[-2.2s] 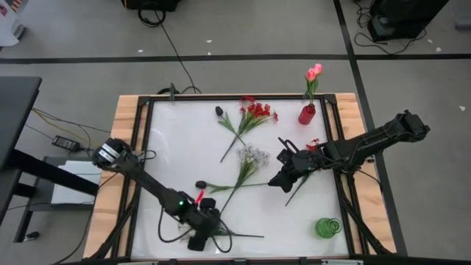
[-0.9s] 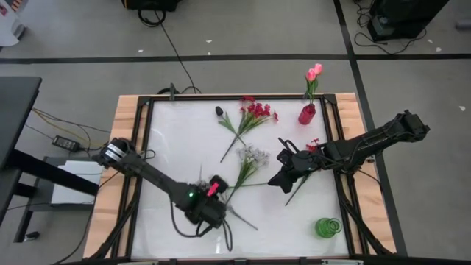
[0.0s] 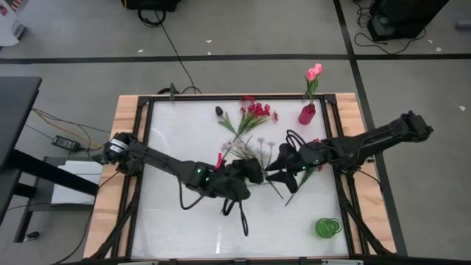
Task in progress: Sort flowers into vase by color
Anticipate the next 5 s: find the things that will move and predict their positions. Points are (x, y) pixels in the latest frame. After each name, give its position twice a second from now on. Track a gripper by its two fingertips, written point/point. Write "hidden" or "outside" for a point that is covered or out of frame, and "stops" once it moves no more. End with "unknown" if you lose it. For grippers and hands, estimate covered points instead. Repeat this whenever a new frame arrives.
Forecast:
pale pink-white blossom bunch: (253, 161) (259, 157) (265, 152) (273, 147) (285, 139) (300, 119) (319, 87) (337, 76) (339, 68) (329, 68) (322, 74)
robot's left gripper: (255, 158)/(255, 158) (265, 159)/(265, 159) (266, 159)/(266, 159) (256, 143)/(258, 155) (240, 135)/(244, 149) (213, 132)/(215, 143) (205, 132)/(208, 143) stops
robot's right gripper: (266, 179)/(265, 170) (271, 182)/(269, 174) (270, 178)/(269, 178) (268, 148)/(268, 147) (274, 135)/(274, 134) (292, 120)/(293, 119) (316, 101)/(317, 101) (328, 92)/(328, 92) (330, 79)/(331, 79) (322, 81)/(323, 81) (318, 90)/(320, 90)

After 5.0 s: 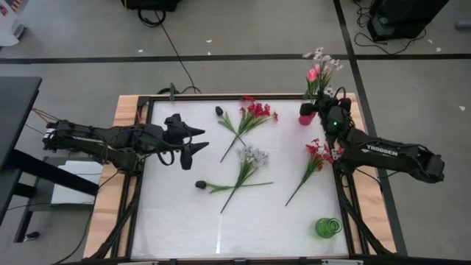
pale pink-white blossom bunch: (322, 74) (324, 74) (311, 85) stops
white flower bunch: (247, 170) (247, 170) (247, 170) (247, 170) (247, 170) (247, 170) (247, 170) (247, 170) (247, 170) (247, 165) (251, 152)
pink tulips: (313, 82) (313, 83) (308, 89) stops
robot's left gripper: (205, 132)/(208, 143) (205, 132)/(208, 143) (205, 132)/(208, 143) (205, 132)/(208, 143) (205, 130)/(209, 142) (206, 129)/(210, 138) (226, 153)/(232, 160) (235, 168)/(241, 174) (237, 176)/(243, 182) (243, 179)/(243, 179) (247, 161)/(247, 161)
robot's right gripper: (318, 90)/(320, 90) (314, 92)/(321, 90) (312, 100)/(321, 98) (317, 105)/(325, 104) (304, 121)/(310, 121) (296, 139)/(302, 140) (281, 161)/(288, 161) (276, 173)/(283, 173) (277, 174)/(284, 174) (276, 172)/(283, 171) (269, 159)/(274, 158)

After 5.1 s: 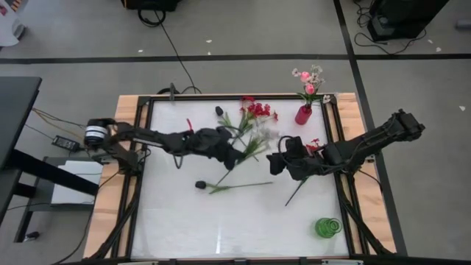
white flower bunch: (252, 149) (238, 109) (241, 108) (248, 116) (251, 121) (254, 124) (269, 123) (299, 111) (335, 93) (336, 97) (322, 100)
robot's left gripper: (246, 155)/(246, 155) (231, 125)/(231, 125) (232, 126)/(232, 126) (242, 136)/(242, 136) (244, 140)/(244, 140) (239, 136)/(240, 143) (221, 126)/(220, 139) (213, 122)/(213, 135) stops
robot's right gripper: (267, 156)/(273, 154) (264, 148)/(269, 144) (253, 136)/(257, 131) (246, 133)/(248, 127) (241, 134)/(242, 132) (246, 134)/(246, 133) (253, 141)/(253, 141) (290, 121)/(290, 120) (328, 98)/(329, 98) (324, 104)/(325, 104) (312, 100)/(313, 99)

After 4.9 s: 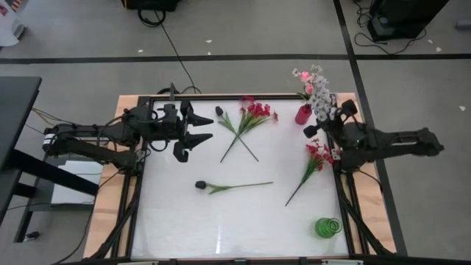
pale pink-white blossom bunch: (311, 85) (308, 86) (310, 86) (318, 85) (325, 85) (329, 87) (325, 89) (314, 88) (306, 89) stops
white flower bunch: (322, 101) (320, 95) (322, 91) (327, 88) (332, 87) (336, 90) (331, 92) (321, 90) (315, 90) stops
red vase: (303, 115) (303, 114) (305, 114) (310, 114) (314, 115) (318, 119) (315, 120) (306, 118) (301, 117) stops
pink tulips: (307, 90) (306, 89) (309, 88) (315, 86) (321, 85) (325, 87) (321, 89) (311, 89) (305, 93) stops
robot's right gripper: (314, 102)/(315, 101) (311, 95)/(312, 95) (313, 93)/(313, 93) (316, 92)/(316, 92) (326, 92)/(327, 92) (328, 97)/(329, 97) (323, 101)/(324, 101) (310, 99)/(313, 98) (311, 99)/(319, 97) (315, 106)/(322, 105) (291, 131)/(295, 130)

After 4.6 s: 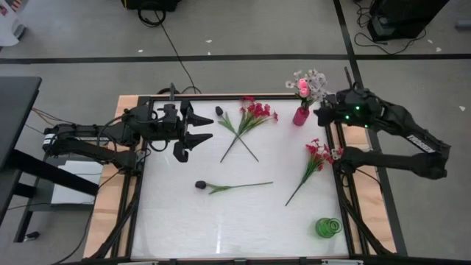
red flower bunch: (313, 166) (313, 166) (313, 166) (313, 166) (313, 166) (310, 165) (306, 163) (300, 166) stops
robot's left gripper: (213, 122)/(213, 135) (213, 122)/(212, 135) (215, 129)/(214, 139) (218, 140)/(220, 148) (227, 149)/(232, 154) (228, 155)/(233, 161) (227, 160)/(231, 166) (227, 160)/(231, 166) (227, 159)/(231, 164) (227, 159)/(231, 164) (214, 144)/(218, 151)
robot's right gripper: (313, 112)/(319, 111) (283, 137)/(287, 136) (264, 174)/(270, 172) (277, 196)/(282, 191) (302, 192)/(308, 187) (306, 181)/(314, 183) (297, 176)/(305, 179) (292, 179)/(299, 182) (296, 173)/(304, 176) (296, 170)/(304, 173) (293, 169)/(300, 172)

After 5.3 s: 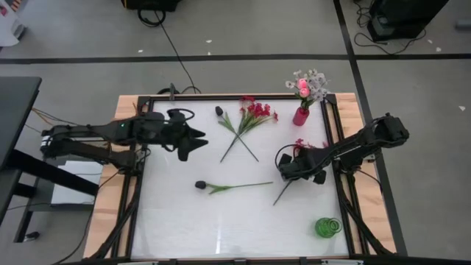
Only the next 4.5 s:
red flower bunch: (299, 165) (290, 158) (288, 155) (291, 150) (294, 138) (290, 140) (291, 150) (291, 153) (288, 150) (291, 155)
robot's left gripper: (205, 135)/(208, 142) (204, 133)/(206, 142) (204, 133)/(207, 141) (230, 136)/(231, 144) (275, 154)/(277, 166) (285, 155)/(286, 161) (285, 166)/(285, 166) (282, 170)/(282, 172) (259, 155)/(258, 166) (220, 146)/(219, 155)
robot's right gripper: (294, 171)/(298, 173) (286, 165)/(287, 165) (286, 163)/(286, 163) (291, 162)/(291, 162) (288, 149)/(288, 148) (282, 148)/(282, 148) (284, 168)/(281, 158) (281, 160)/(280, 159) (280, 155)/(280, 154) (284, 158)/(284, 157)

